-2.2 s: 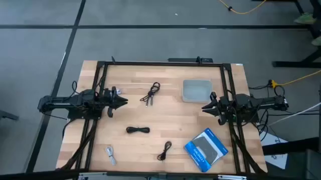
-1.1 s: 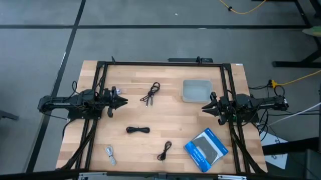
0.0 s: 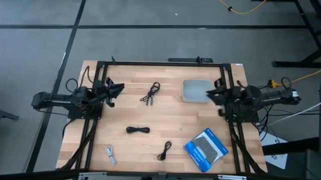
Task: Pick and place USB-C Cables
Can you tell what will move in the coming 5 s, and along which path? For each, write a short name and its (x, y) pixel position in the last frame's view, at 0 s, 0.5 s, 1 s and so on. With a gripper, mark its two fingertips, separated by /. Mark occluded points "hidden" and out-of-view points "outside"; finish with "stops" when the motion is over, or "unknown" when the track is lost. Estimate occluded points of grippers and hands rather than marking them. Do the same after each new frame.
black cable with silver plugs: (151, 93) (151, 93) (151, 93) (151, 93) (151, 93) (151, 93) (151, 92) (170, 82) (188, 80) (195, 89) (195, 92)
robot's left gripper: (125, 84)/(125, 86) (139, 82)/(140, 84) (142, 87)/(143, 88) (139, 87)/(140, 89) (131, 89)/(132, 90) stops
robot's right gripper: (205, 95)/(205, 93) (177, 88)/(177, 86) (165, 98)/(165, 96) (152, 100)/(152, 96) (155, 91)/(156, 86) (157, 92)/(157, 88) (158, 91)/(158, 91) (170, 78)/(170, 78) (203, 82)/(203, 82) (203, 93)/(204, 92) (201, 91)/(204, 89)

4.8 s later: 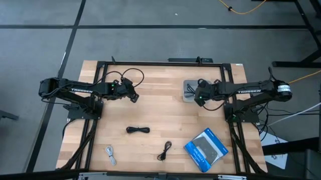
lavender cable: hidden hidden (113, 93) (113, 93) (113, 93) hidden (129, 89) (150, 86) (180, 84) (194, 86) (194, 98)
robot's left gripper: (132, 88)/(133, 89) (132, 88)/(133, 89) (131, 86)/(132, 88) (126, 85)/(128, 86) (118, 89)/(120, 90) (112, 94)/(114, 96) (118, 102)/(118, 102) (155, 84)/(155, 84) (184, 88)/(184, 88) (197, 86)/(197, 89) (180, 84)/(181, 87)
robot's right gripper: (203, 92)/(206, 90) (197, 87)/(200, 84) (191, 96)/(193, 93) (191, 97)/(193, 94) (191, 97)/(193, 94) (191, 97)/(193, 94) (191, 97)/(193, 94) (191, 97)/(193, 94) (197, 97)/(200, 94) (204, 102)/(207, 99) (204, 102)/(207, 99)

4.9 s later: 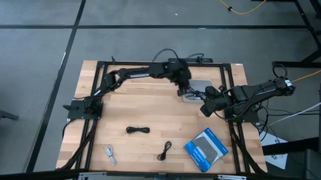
thick black bundled cable: (138, 130) (138, 130) (138, 130) (138, 130) (138, 129) (160, 98) (188, 79) (190, 82) (193, 84) stops
robot's left gripper: (189, 85)/(189, 88) (149, 94)/(151, 98) (145, 115)/(145, 119) (140, 128)/(140, 131) (143, 127)/(143, 130) (172, 92)/(172, 93) (193, 78)/(193, 79) (198, 82)/(198, 86) (201, 79)/(202, 83) (192, 68)/(193, 71) (186, 68)/(187, 71)
robot's right gripper: (204, 102)/(207, 99) (204, 100)/(207, 97) (203, 101)/(205, 98) (203, 101)/(205, 98) (203, 102)/(205, 99) (203, 102)/(205, 99) (207, 108)/(209, 105) (209, 114)/(211, 110) stops

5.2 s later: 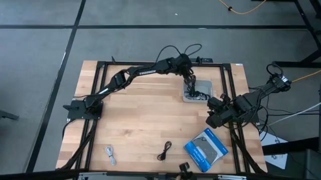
thick black bundled cable: (193, 86) (198, 92) stops
white cable: (110, 155) (110, 155) (110, 155) (110, 155) (110, 155) hidden hidden (141, 118) stops
robot's left gripper: (191, 71)/(192, 74) (199, 83)/(200, 87) (167, 91)/(168, 95) (147, 121)/(147, 125) (118, 134)/(120, 138) (102, 152)/(106, 156) (114, 148)/(117, 150) (145, 127)/(146, 130) (162, 150)/(162, 150) (167, 166)/(167, 166) (169, 134)/(169, 134)
robot's right gripper: (208, 112)/(210, 109) (208, 112)/(210, 109) (208, 112)/(210, 108) (207, 112)/(209, 108) (205, 118)/(207, 115) (206, 125)/(207, 121) (205, 128)/(206, 124) (204, 130)/(205, 126) (204, 129)/(205, 125) stops

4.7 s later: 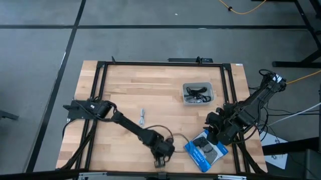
thin black coiled cable: hidden (174, 128) (174, 130) (173, 134) (173, 134) (174, 132) (174, 132) (178, 123) (191, 103) (193, 95) (194, 96)
robot's left gripper: (161, 156)/(161, 156) (167, 123)/(167, 123) (157, 125)/(157, 125) (157, 128)/(157, 131) (163, 128)/(163, 132) (163, 125)/(164, 130) (162, 126)/(163, 130) (175, 108)/(175, 108) (196, 97)/(196, 98) (196, 93)/(195, 94) (190, 83)/(190, 84)
robot's right gripper: (204, 128)/(206, 124) (205, 128)/(206, 124) (205, 126)/(206, 122) (205, 126)/(206, 122) (205, 126)/(206, 122) (205, 126)/(206, 122) (205, 126)/(206, 122) (206, 128)/(207, 124) (214, 139)/(215, 135) stops

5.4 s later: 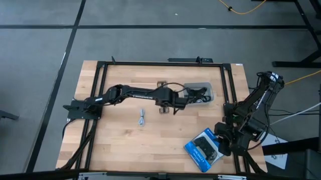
white cable: (141, 118) (141, 118) (141, 118) (141, 118) (141, 118) (141, 118) (141, 118) (141, 118) hidden hidden (197, 93)
robot's left gripper: (162, 92)/(162, 94) (142, 105)/(142, 106) (139, 115)/(139, 116) (147, 112)/(147, 112) (139, 106)/(141, 108) (141, 109)/(144, 111) (141, 118)/(144, 120) (164, 108)/(165, 108) (199, 85)/(200, 86) (199, 87)/(200, 89) (199, 87)/(199, 89)

